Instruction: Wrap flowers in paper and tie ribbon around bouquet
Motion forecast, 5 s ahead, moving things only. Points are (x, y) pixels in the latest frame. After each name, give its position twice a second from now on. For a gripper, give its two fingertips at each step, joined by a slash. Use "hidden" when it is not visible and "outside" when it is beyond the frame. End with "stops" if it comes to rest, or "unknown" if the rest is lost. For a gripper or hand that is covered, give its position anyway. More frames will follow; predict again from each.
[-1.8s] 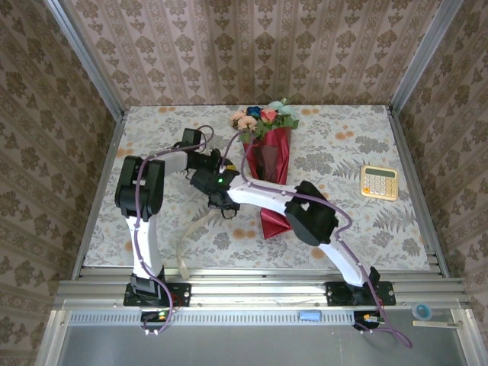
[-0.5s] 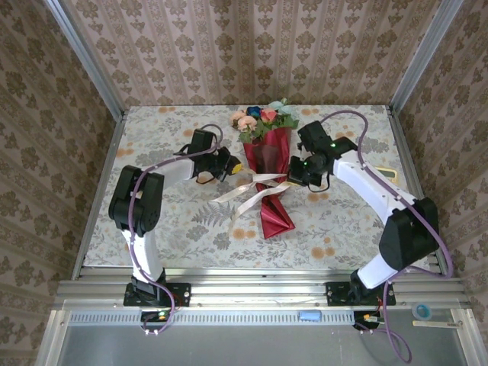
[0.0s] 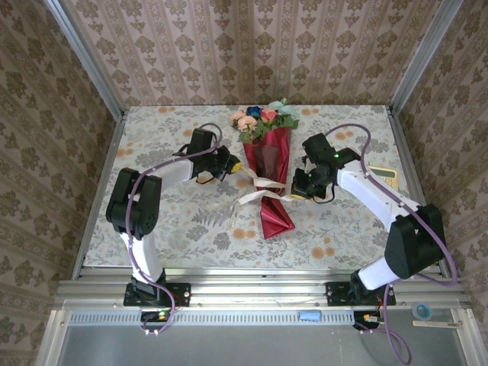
cream ribbon: (254, 194) (251, 195) (248, 197) (250, 199) (252, 199) (252, 200) stops
robot's left gripper: (240, 164)/(240, 164) (244, 163)/(244, 163) (237, 171)/(239, 167) (245, 188)/(250, 179) (251, 191)/(256, 182) (252, 193)/(257, 183) (254, 191)/(255, 188) (253, 186)/(253, 185) stops
robot's right gripper: (294, 194)/(295, 194) (283, 201)/(284, 201) (281, 195)/(281, 195) (286, 194)/(286, 195) (288, 201)/(288, 201) (288, 201)/(288, 201) (287, 201)/(288, 201) (283, 195)/(286, 196) (280, 185)/(286, 189) (288, 175)/(293, 180) (272, 178)/(276, 185)

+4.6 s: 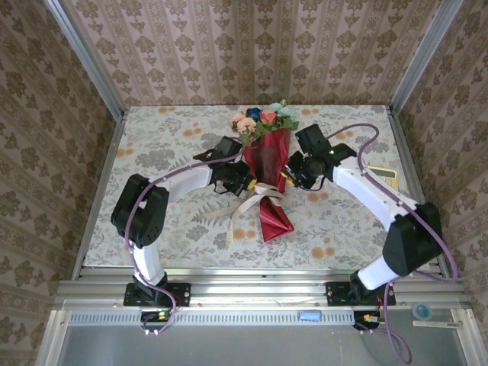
robot's left gripper: (254, 183)/(254, 183) (254, 184)/(254, 184) (254, 184)/(254, 184) (254, 184)/(255, 184) (254, 187)/(257, 183) (257, 193)/(262, 183) (264, 194)/(268, 182) (264, 193)/(267, 185) (265, 191)/(266, 187) stops
robot's right gripper: (285, 174)/(289, 178) (272, 180)/(276, 188) (273, 185)/(277, 195) (272, 183)/(273, 188) (273, 185)/(273, 186) (273, 185)/(273, 186) (273, 186)/(273, 187) (273, 189)/(273, 190) (274, 192)/(274, 192) (275, 196)/(276, 196) (275, 196)/(276, 196)

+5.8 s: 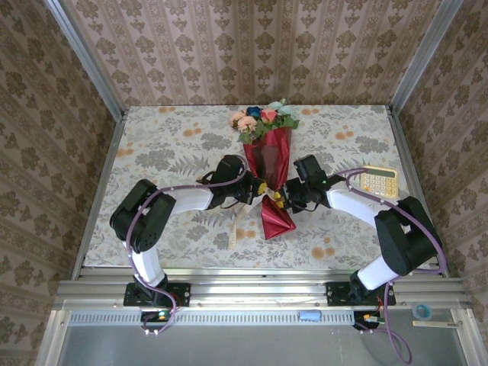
cream ribbon: (249, 208) (251, 206) (251, 206) (249, 207) (250, 207) (252, 205) (254, 202) (254, 202) (254, 202) (255, 200) (259, 198)
robot's left gripper: (265, 186)/(265, 186) (265, 184)/(265, 184) (265, 184)/(265, 184) (265, 184)/(266, 184) (266, 184)/(266, 184) (264, 190)/(266, 182) (245, 193)/(249, 180) (250, 191)/(253, 179) (251, 185)/(252, 185) (248, 189)/(248, 189) (246, 191)/(246, 190)
robot's right gripper: (276, 197)/(277, 202) (278, 181)/(280, 189) (273, 179)/(274, 185) (271, 183)/(273, 191) (272, 183)/(273, 189) (273, 183)/(273, 183) (274, 183)/(274, 184) (274, 184)/(274, 184) (275, 181)/(275, 181) (281, 173)/(281, 174) (293, 175)/(294, 176)

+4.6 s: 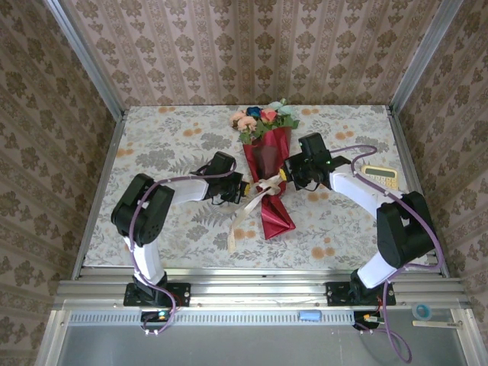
cream ribbon: (255, 200) (259, 198) (264, 197) (266, 198) (266, 199) (264, 198) (263, 198) (262, 198) (263, 199) stops
robot's left gripper: (248, 189)/(248, 189) (246, 192)/(246, 191) (244, 194)/(244, 194) (243, 197)/(243, 197) (238, 197)/(238, 197) (243, 192)/(243, 191) (244, 192)/(244, 192) (244, 192)/(244, 192) (242, 194)/(242, 194) (236, 199)/(236, 199) (234, 201)/(234, 201)
robot's right gripper: (283, 172)/(283, 173) (295, 177)/(295, 177) (306, 179)/(307, 180) (312, 181)/(312, 181) (317, 188)/(317, 188) (297, 185)/(301, 196) (289, 182)/(290, 187) (287, 182)/(288, 187) (293, 185)/(293, 185) (306, 187)/(306, 188) (309, 186)/(309, 187)

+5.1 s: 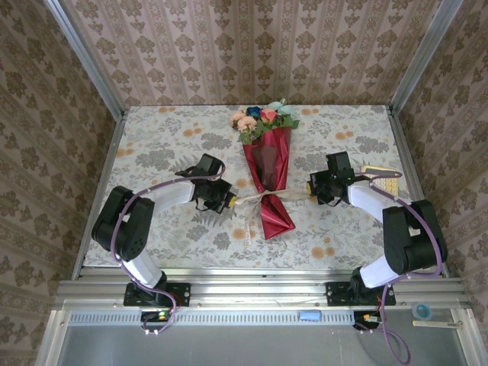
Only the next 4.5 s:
robot's left gripper: (234, 201)/(234, 201) (232, 199)/(232, 199) (230, 198)/(230, 198) (228, 196)/(228, 196) (228, 196)/(228, 196) (221, 197)/(229, 184) (177, 175)/(193, 154) (135, 207)/(161, 197) (134, 184)/(160, 178) (144, 172)/(170, 170)
robot's right gripper: (309, 187)/(309, 187) (314, 186)/(314, 187) (317, 186)/(317, 186) (321, 185)/(321, 185) (322, 184)/(322, 184) (325, 161)/(330, 177) (357, 150)/(377, 173) (340, 186)/(366, 194) (331, 174)/(357, 176) (328, 169)/(354, 170)

